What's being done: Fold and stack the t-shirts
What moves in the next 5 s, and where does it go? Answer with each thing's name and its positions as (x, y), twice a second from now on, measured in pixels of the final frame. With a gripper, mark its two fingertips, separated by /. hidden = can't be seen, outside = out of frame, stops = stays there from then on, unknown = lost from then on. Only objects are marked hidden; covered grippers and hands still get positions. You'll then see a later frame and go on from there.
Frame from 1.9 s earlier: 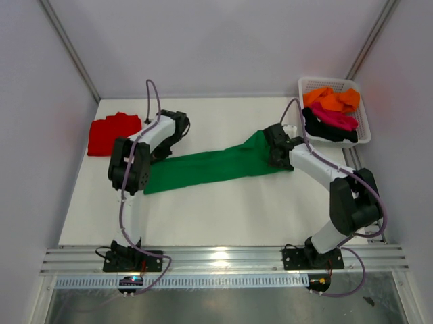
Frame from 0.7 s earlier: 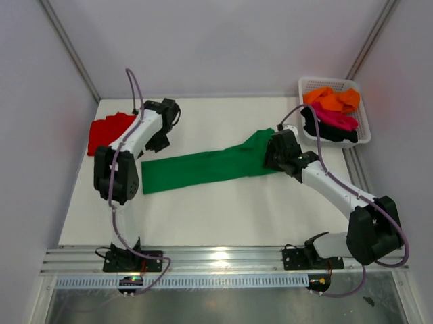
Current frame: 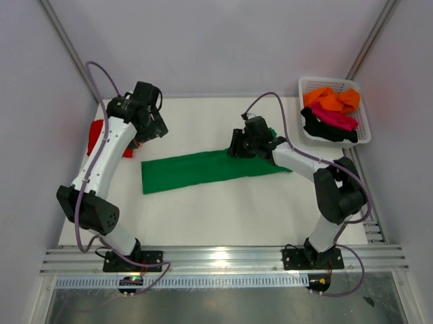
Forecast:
green t-shirt: (220, 165) (220, 165) (220, 166) (218, 169) (224, 184) (230, 188) (233, 191) stops
robot's left gripper: (138, 146)/(159, 136) (139, 149)/(161, 137) (138, 152)/(160, 140) (135, 152)/(158, 140) (137, 149)/(160, 138) (138, 149)/(161, 139) (140, 154)/(163, 144) (128, 134)/(151, 122) (121, 133)/(145, 120) (120, 135)/(144, 121) (114, 131)/(140, 118)
robot's right gripper: (228, 153)/(236, 154) (224, 157)/(232, 158) (221, 164)/(230, 165) (219, 172)/(228, 173) (233, 196)/(241, 196) (244, 203)/(253, 203) (232, 172)/(241, 171) (199, 178)/(206, 176) (165, 198)/(172, 196) (168, 198)/(175, 195) (166, 194)/(174, 191)

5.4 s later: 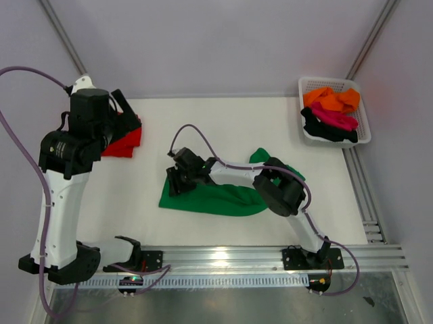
green t-shirt: (233, 191) (237, 193) (244, 200) (251, 208) (252, 210) (252, 211) (252, 211) (252, 211) (246, 204) (243, 200) (242, 199)
robot's left gripper: (109, 131)/(135, 117) (110, 130)/(137, 116) (109, 129)/(136, 115) (112, 122)/(139, 110) (113, 120)/(140, 107) (114, 128)/(141, 116) (112, 131)/(139, 118) (109, 131)/(135, 117) (106, 131)/(133, 117) (104, 137)/(130, 122) (106, 143)/(132, 128)
robot's right gripper: (170, 195)/(178, 192) (175, 200)/(183, 197) (188, 222)/(194, 217) (216, 246)/(221, 240) (215, 233)/(221, 227) (239, 171)/(250, 171) (272, 160)/(282, 163) (272, 171)/(281, 174) (256, 161)/(265, 162) (231, 134)/(239, 135) (241, 134)/(250, 135)

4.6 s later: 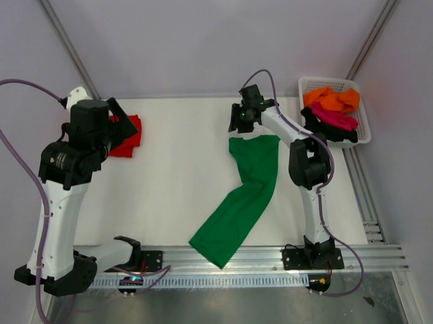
green t-shirt: (242, 199) (242, 199) (242, 199) (238, 195) (234, 185) (228, 181) (226, 180) stops
robot's left gripper: (104, 139)/(130, 123) (107, 144)/(133, 129) (106, 144)/(132, 129) (97, 143)/(123, 127) (95, 143)/(121, 126) (102, 150)/(128, 134) (103, 154)/(128, 138) (111, 163)/(136, 149) (120, 163)/(143, 149) (121, 163)/(144, 148) (116, 163)/(140, 149)
robot's right gripper: (229, 131)/(237, 132) (248, 136)/(258, 138) (254, 166)/(263, 168) (246, 156)/(254, 158) (231, 143)/(240, 144) (219, 141)/(227, 141) (217, 140)/(225, 141) (224, 111)/(233, 111) (228, 169)/(236, 170) (217, 181)/(226, 182) (215, 185)/(223, 185)

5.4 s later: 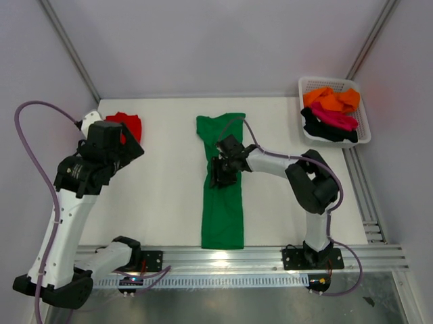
green t-shirt: (223, 180) (222, 182) (221, 185) (221, 188) (221, 188) (220, 184) (220, 175) (220, 171) stops
robot's left gripper: (112, 161)/(136, 147) (119, 159)/(143, 145) (124, 159)/(148, 146) (124, 160)/(148, 148) (120, 159)/(145, 147) (118, 155)/(143, 142) (121, 167)/(145, 154) (123, 178)/(147, 165) (129, 180)/(151, 167) (139, 177)/(160, 164) (148, 186)/(169, 174)
robot's right gripper: (210, 187)/(218, 187) (207, 198)/(215, 198) (202, 177)/(210, 175) (211, 156)/(220, 155) (212, 148)/(221, 147) (213, 146)/(221, 145) (213, 136)/(221, 136) (213, 130)/(220, 130) (222, 123)/(231, 124) (228, 156)/(237, 157) (242, 197)/(251, 197)

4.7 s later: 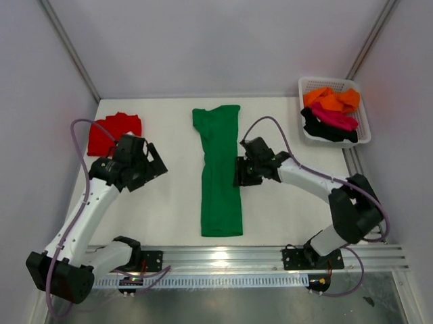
robot's left gripper: (144, 182)/(165, 170) (153, 182)/(173, 170) (158, 184)/(177, 171) (156, 184)/(175, 171) (154, 184)/(173, 171) (162, 206)/(180, 193) (169, 232)/(184, 218) (188, 224)/(203, 213) (199, 221)/(211, 215) (196, 225)/(200, 223) (200, 225)/(207, 221)
robot's right gripper: (234, 185)/(243, 184) (245, 210)/(253, 211) (247, 229)/(254, 231) (240, 228)/(246, 229) (237, 225)/(240, 226) stops

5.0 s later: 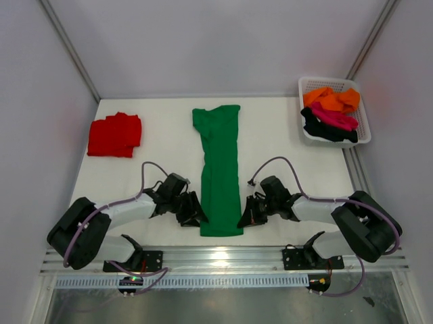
green t-shirt: (220, 169) (220, 168) (220, 165) (219, 160) (219, 153) (218, 145) (218, 143) stops
robot's left gripper: (200, 225)/(207, 221) (206, 225)/(215, 220) (210, 224)/(211, 223) (207, 211)/(208, 211) (210, 197)/(210, 197) (210, 161)/(211, 161) (204, 159)/(205, 159) (202, 158)/(203, 158) (205, 155)/(206, 154) (201, 153)/(210, 151) (197, 164)/(210, 161)
robot's right gripper: (239, 226)/(239, 226) (236, 224)/(236, 224) (235, 222)/(235, 222) (236, 208)/(236, 208) (235, 195)/(235, 195) (230, 182)/(230, 182) (233, 153)/(233, 153) (233, 151)/(233, 151) (234, 155)/(234, 155) (232, 152)/(235, 152) (232, 153)/(238, 153)

